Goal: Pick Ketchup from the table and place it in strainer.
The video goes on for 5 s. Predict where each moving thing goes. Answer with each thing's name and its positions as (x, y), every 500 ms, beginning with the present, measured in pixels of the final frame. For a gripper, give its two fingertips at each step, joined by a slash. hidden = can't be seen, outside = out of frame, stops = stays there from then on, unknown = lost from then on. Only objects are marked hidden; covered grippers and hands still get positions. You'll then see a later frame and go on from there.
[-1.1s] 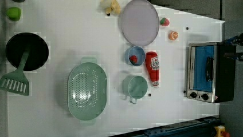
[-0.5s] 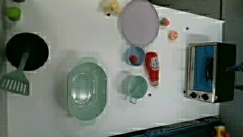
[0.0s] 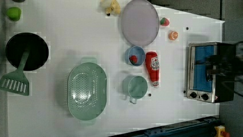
red ketchup bottle: (153, 68) (153, 68) (153, 68) (156, 68) (160, 67) (177, 63) (187, 61) (145, 72) (113, 82) (92, 90) (87, 90)
black robot gripper: (196, 62)/(207, 72) (168, 67)/(183, 66) (157, 65)/(170, 65) (156, 67)/(168, 67) (155, 70)/(165, 69) (167, 67)/(180, 68) (175, 65)/(191, 67) (133, 77)/(148, 79) (102, 86)/(116, 87) (82, 91)/(96, 92) (94, 80)/(113, 82)

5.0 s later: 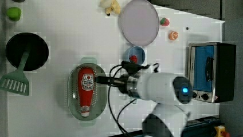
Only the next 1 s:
black robot gripper: (95, 79)/(115, 81) (147, 68)/(161, 78) (199, 56)/(208, 74)

